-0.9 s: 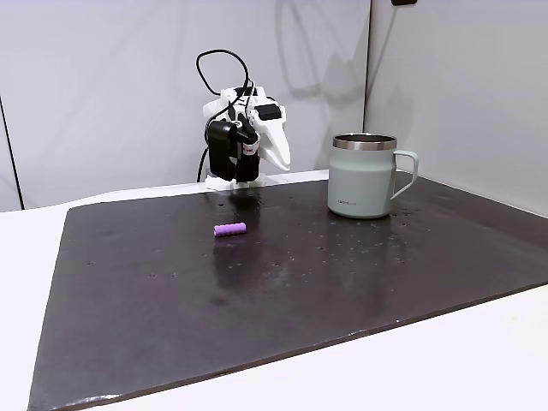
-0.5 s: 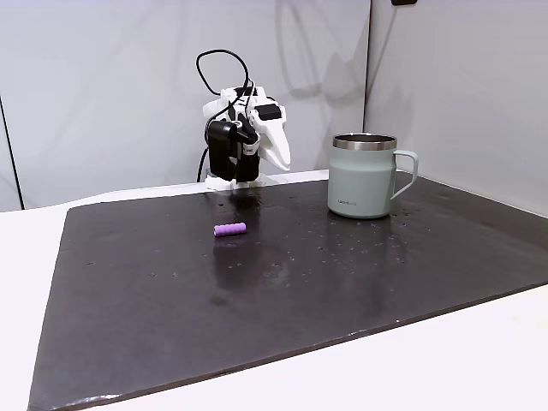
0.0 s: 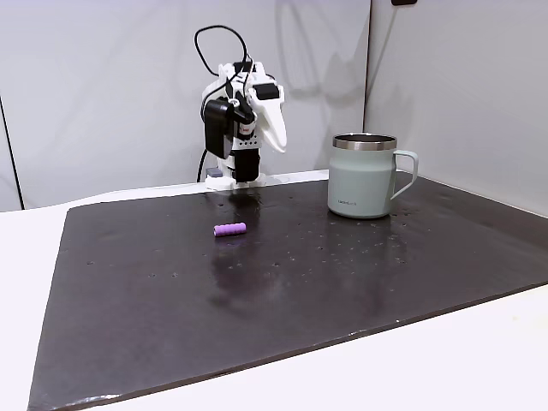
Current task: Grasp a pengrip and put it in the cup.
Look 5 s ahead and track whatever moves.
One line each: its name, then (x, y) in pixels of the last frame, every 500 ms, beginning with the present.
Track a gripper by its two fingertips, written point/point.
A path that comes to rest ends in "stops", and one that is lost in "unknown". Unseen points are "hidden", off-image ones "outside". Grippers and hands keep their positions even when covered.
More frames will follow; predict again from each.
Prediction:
purple pen grip: (230, 229) (230, 229) (230, 229) (230, 229) (230, 229) (230, 228) (234, 171) (238, 114) (295, 89) (346, 101) (357, 105)
white robot gripper: (284, 146)/(283, 152) (248, 116)/(247, 129) (244, 160)/(241, 165) (242, 207)/(235, 200) (227, 230)/(223, 220) (227, 235)/(225, 227) (231, 175)/(231, 171) (235, 116)/(236, 115) (296, 90)/(291, 89) (350, 102)/(340, 101) (361, 107)/(350, 106)

